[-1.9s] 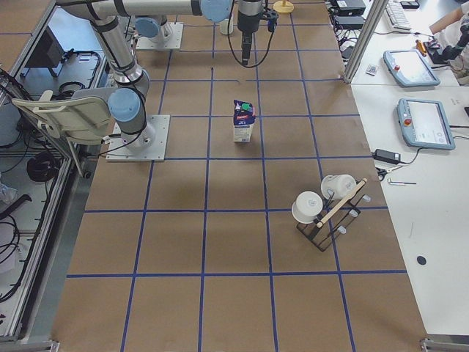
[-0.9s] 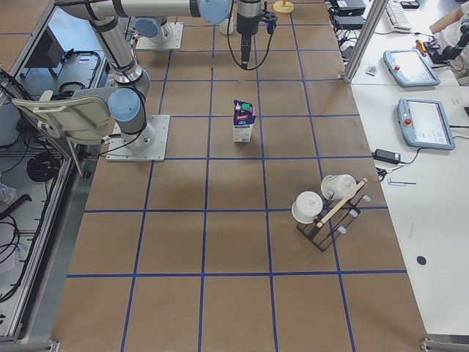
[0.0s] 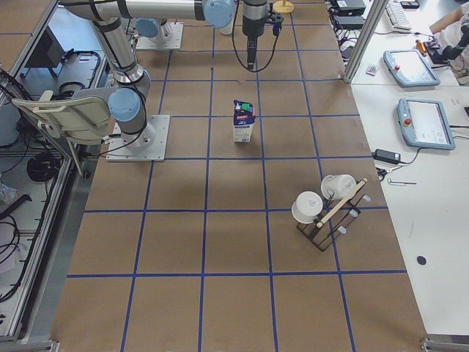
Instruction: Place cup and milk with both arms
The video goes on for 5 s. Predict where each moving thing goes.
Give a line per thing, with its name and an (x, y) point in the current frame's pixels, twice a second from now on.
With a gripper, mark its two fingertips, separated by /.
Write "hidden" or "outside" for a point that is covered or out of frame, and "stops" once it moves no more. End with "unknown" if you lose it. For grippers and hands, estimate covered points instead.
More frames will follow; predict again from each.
robot's left gripper: outside outside/(245, 3) (233, 11)/(235, 20) (225, 19)/(227, 28) (226, 24)/(226, 27) (230, 24)/(230, 24) (239, 31)/(239, 31) (239, 55)/(239, 55) (234, 69)/(234, 69) stops
robot's right gripper: (251, 55)/(250, 69) (251, 55)/(250, 69) (251, 57)/(250, 72) (251, 58)/(250, 72) (250, 58)/(249, 73) (252, 65)/(251, 80) (252, 81)/(253, 97) (252, 94)/(253, 110) (246, 102)/(248, 118) (243, 105)/(243, 121) (243, 106)/(243, 120)

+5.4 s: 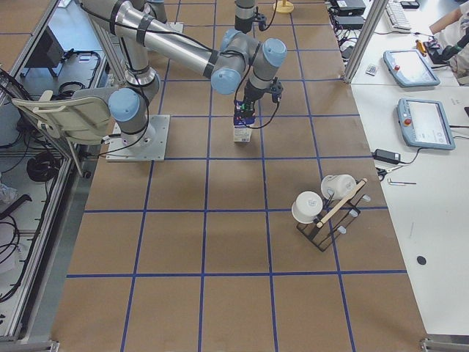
blue and white milk carton: (243, 122) (246, 112) (248, 103) (249, 93) (244, 83) (242, 78) stops
robot's left gripper: (241, 47)/(243, 57) (248, 13)/(248, 22) outside outside stops
robot's right gripper: (244, 105)/(243, 118) (246, 106)/(245, 113) (251, 97)/(251, 104) (249, 77)/(249, 84) (243, 66)/(243, 72) (241, 61)/(241, 67) (241, 61)/(241, 67) (241, 61)/(240, 67) (240, 61)/(240, 68) (246, 54)/(246, 69) (255, 54)/(255, 69)

